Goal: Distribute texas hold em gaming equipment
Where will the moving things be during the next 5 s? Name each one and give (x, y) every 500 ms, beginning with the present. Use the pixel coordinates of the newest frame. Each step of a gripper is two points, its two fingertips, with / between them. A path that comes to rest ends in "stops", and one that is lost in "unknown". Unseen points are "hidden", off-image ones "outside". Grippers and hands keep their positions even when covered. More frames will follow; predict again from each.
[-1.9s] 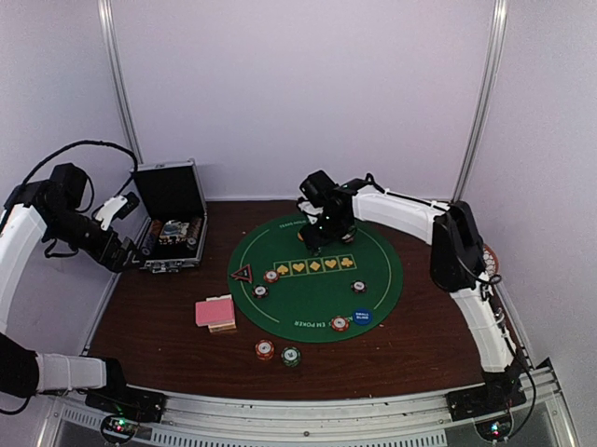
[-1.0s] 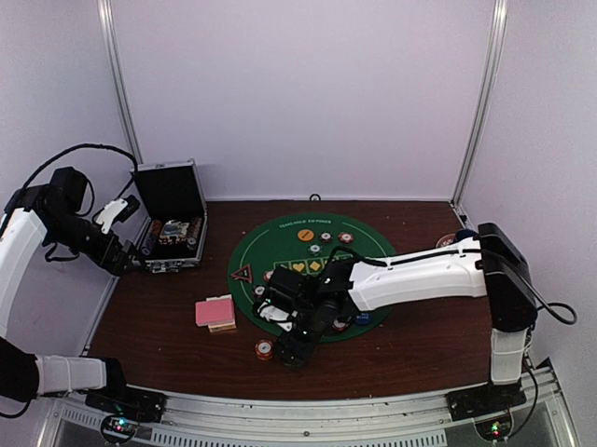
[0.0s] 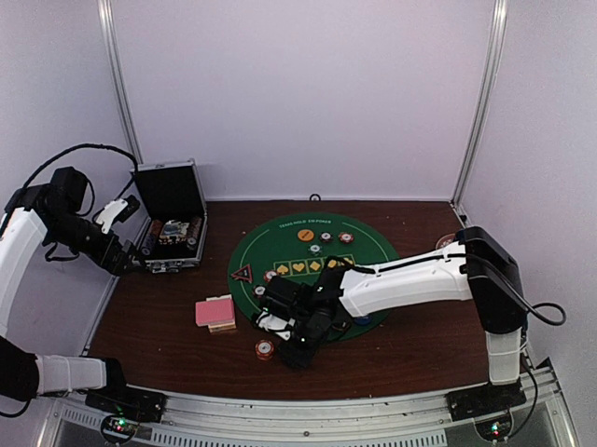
robot's right gripper: (286, 366)/(296, 350) (286, 363)/(294, 351) (277, 335)/(286, 322) (275, 315)/(284, 305) (266, 315)/(276, 305) (271, 321)/(289, 303) (283, 361)/(300, 336) (286, 368)/(298, 347) (287, 367)/(295, 353) (285, 362)/(293, 348) (314, 313)/(325, 302)

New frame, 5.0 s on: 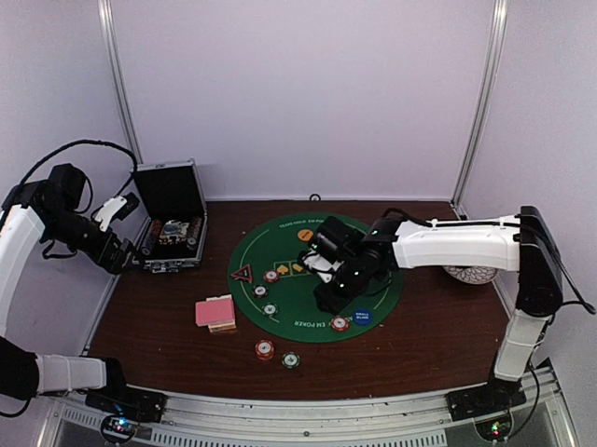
robot's left gripper: (123, 249)/(144, 265) (130, 256)/(148, 271) (159, 277)/(172, 299) (187, 289)/(196, 316) (196, 290)/(199, 320) (203, 295)/(203, 325) (204, 297)/(204, 327) (205, 302)/(204, 332) (205, 305)/(203, 335) (206, 305)/(204, 332) (206, 307)/(205, 328)
robot's right gripper: (320, 308)/(332, 298) (366, 302)/(379, 295) (368, 301)/(384, 294) (360, 276)/(391, 268) (350, 260)/(386, 254) (349, 263)/(385, 257) (347, 260)/(383, 254) (347, 260)/(383, 254) (344, 262)/(379, 256) (343, 264)/(376, 258) (340, 266)/(370, 261)

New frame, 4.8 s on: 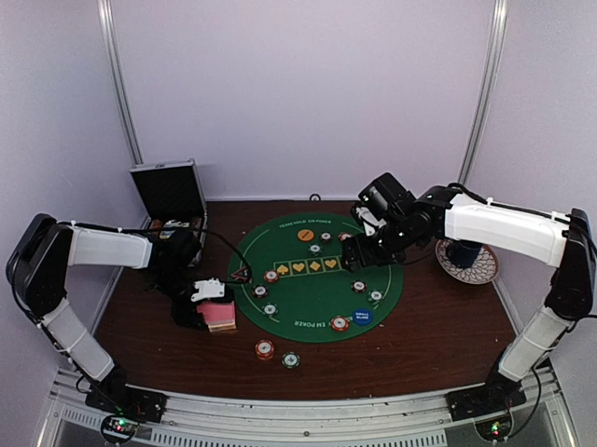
deck of red-backed cards: (215, 312) (215, 312) (217, 299) (232, 272) (236, 270) (237, 271) (236, 272) stops
red-backed playing card: (215, 311) (215, 311) (217, 298) (232, 271) (236, 268) (237, 269) (236, 270) stops
robot's left gripper: (206, 307)/(205, 329) (206, 306)/(205, 328) (207, 294)/(207, 316) (221, 268)/(221, 290) (224, 269)/(224, 291) (227, 268)/(227, 290) (234, 261)/(235, 292) (236, 265)/(237, 290) (236, 269)/(235, 292) (233, 273)/(232, 295) (233, 267)/(233, 290)
robot's right gripper: (342, 265)/(373, 260) (336, 266)/(365, 262) (315, 264)/(343, 266) (264, 262)/(289, 273) (245, 263)/(263, 279) (240, 263)/(244, 268) (238, 266)/(241, 270) (236, 266)/(238, 271) (235, 267)/(238, 271) (235, 264)/(246, 280) (229, 268)/(235, 278)

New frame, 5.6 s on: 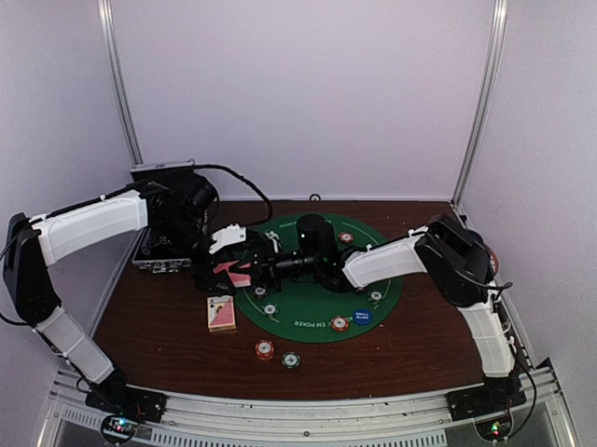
deck of red-backed cards: (231, 275) (231, 274) (231, 277) (230, 278) (229, 278) (228, 278) (220, 275) (218, 275) (217, 276) (217, 276) (221, 271)
red-backed playing card: (232, 273) (232, 272) (233, 275) (234, 276) (240, 274) (245, 271) (272, 255) (259, 252) (249, 261) stops
robot's left gripper: (235, 266)/(235, 294) (236, 267)/(236, 291) (234, 270)/(234, 292) (233, 272)/(232, 294) (232, 272)/(232, 293) (231, 271)/(231, 293) (222, 268)/(223, 290) (220, 268)/(221, 290) (220, 270)/(221, 292) (220, 270)/(221, 292) (222, 266)/(223, 287)
robot's right gripper: (232, 270)/(233, 275) (231, 267)/(232, 272) (232, 268)/(240, 283) (233, 271)/(242, 283) (245, 268)/(254, 279) (253, 270)/(253, 270) (282, 247)/(282, 247) (268, 249)/(268, 249) (255, 250)/(260, 254) (262, 243)/(279, 250) (257, 256)/(272, 269)

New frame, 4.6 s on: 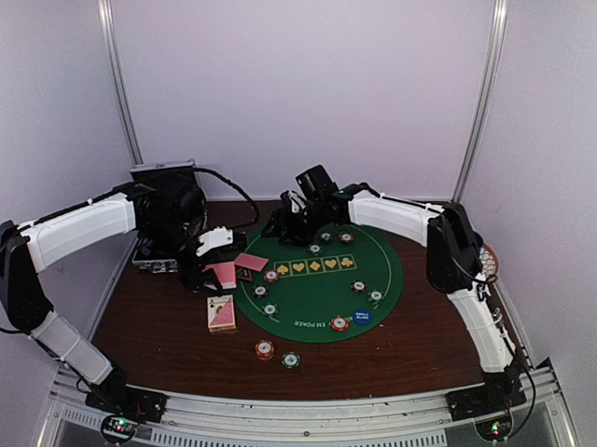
deck of red-backed cards: (217, 276) (221, 270) stops
red-backed playing card: (218, 274) (221, 268) (222, 266) (223, 265) (225, 264) (227, 262) (231, 261) (244, 254) (271, 238) (303, 220) (314, 221)
robot's left gripper: (220, 270)/(221, 292) (222, 265)/(224, 286) stops
robot's right gripper: (262, 236)/(279, 244) (254, 263)/(269, 276) (241, 256)/(253, 272) (226, 254)/(237, 271) (218, 259)/(228, 276) (226, 263)/(234, 275) (237, 260)/(243, 268) (244, 259)/(246, 262) (272, 241)/(272, 241) (322, 199)/(322, 199) (320, 220)/(322, 222)

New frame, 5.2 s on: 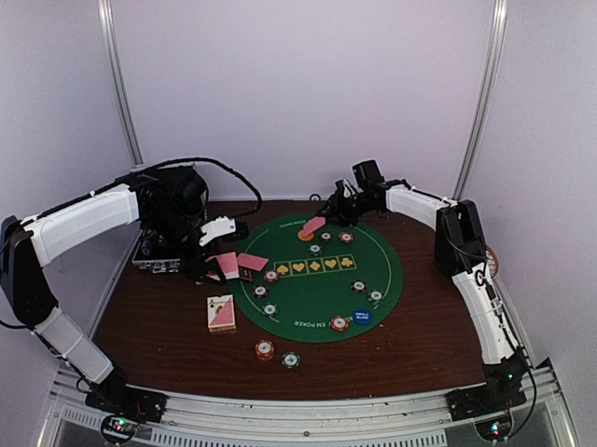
red-backed playing card: (222, 264) (222, 264) (222, 265) (223, 265) (224, 263) (224, 263) (228, 263) (235, 262) (244, 260) (288, 279) (323, 297)
robot's right gripper: (318, 215)/(325, 220) (326, 207)/(342, 215) (291, 227)/(307, 239) (251, 242)/(263, 260) (235, 253)/(246, 271) (223, 260)/(233, 277) (224, 262)/(233, 276) (238, 262)/(245, 272) (251, 260)/(251, 260) (300, 269)/(300, 269) (330, 297)/(330, 297)

